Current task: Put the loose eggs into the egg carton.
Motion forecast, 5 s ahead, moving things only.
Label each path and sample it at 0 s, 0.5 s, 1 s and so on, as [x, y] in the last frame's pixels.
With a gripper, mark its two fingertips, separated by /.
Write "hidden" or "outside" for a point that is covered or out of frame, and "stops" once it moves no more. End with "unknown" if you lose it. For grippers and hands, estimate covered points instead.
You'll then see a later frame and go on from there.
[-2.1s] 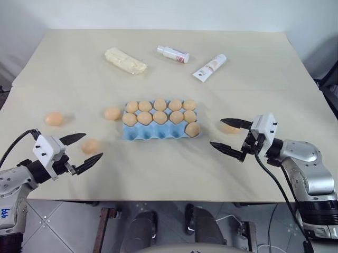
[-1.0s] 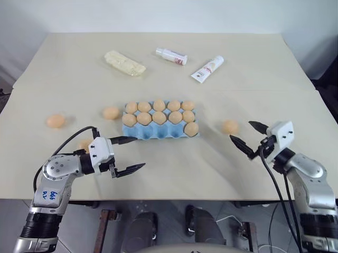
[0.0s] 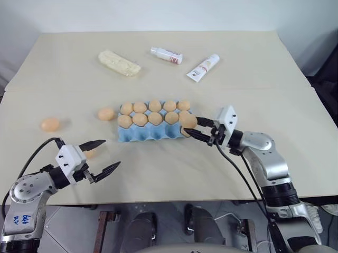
brown egg: [188, 121] [171, 130] [171, 131] [170, 131] stops
brown egg: [87, 151] [81, 151] [81, 150] [80, 151] [81, 151] [111, 138] [151, 130] [152, 132] stops
left gripper: [106, 141]/[121, 161] [99, 140]/[116, 160] [89, 139]/[107, 156] [81, 142]/[101, 154] [78, 144]/[95, 151] [109, 133]/[122, 140] [151, 121]/[160, 137] [122, 121]/[135, 140] [69, 129]/[91, 141] [71, 123]/[94, 130] [93, 103]/[111, 108]
right gripper: [192, 118]/[183, 129] [176, 114]/[166, 136] [181, 122]/[174, 146] [184, 130]/[179, 157] [186, 134]/[183, 162] [194, 134]/[187, 159] [203, 131]/[193, 155] [201, 129]/[190, 153] [195, 126]/[186, 151] [192, 122]/[184, 147] [191, 118]/[181, 143]

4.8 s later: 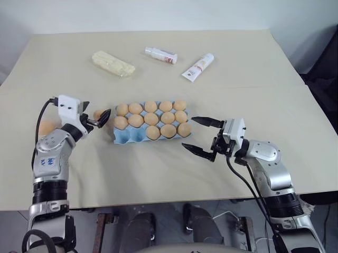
brown egg: [102, 115] [102, 113] [113, 118] [125, 128] [123, 136] [124, 136] [126, 135] [136, 128] [139, 131] stops
left gripper: [89, 102]/[111, 109] [99, 104]/[111, 108] [117, 109]/[124, 116] [134, 117]/[140, 129] [131, 120]/[142, 140] [113, 122]/[126, 140] [124, 125]/[133, 138] [135, 120]/[141, 130] [130, 115]/[140, 130] [54, 138]/[78, 144] [21, 135]/[51, 134]

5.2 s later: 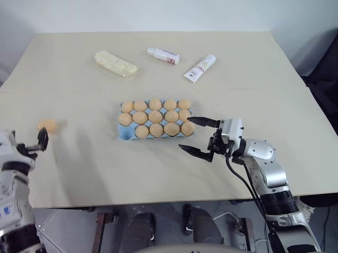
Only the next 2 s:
brown egg: [48, 126] [44, 129] [70, 116] [107, 123] [120, 134]
left gripper: [14, 131]/[44, 127] [31, 125]/[56, 123] [69, 108]/[84, 111] [112, 111]/[122, 122] [104, 123]/[117, 139]

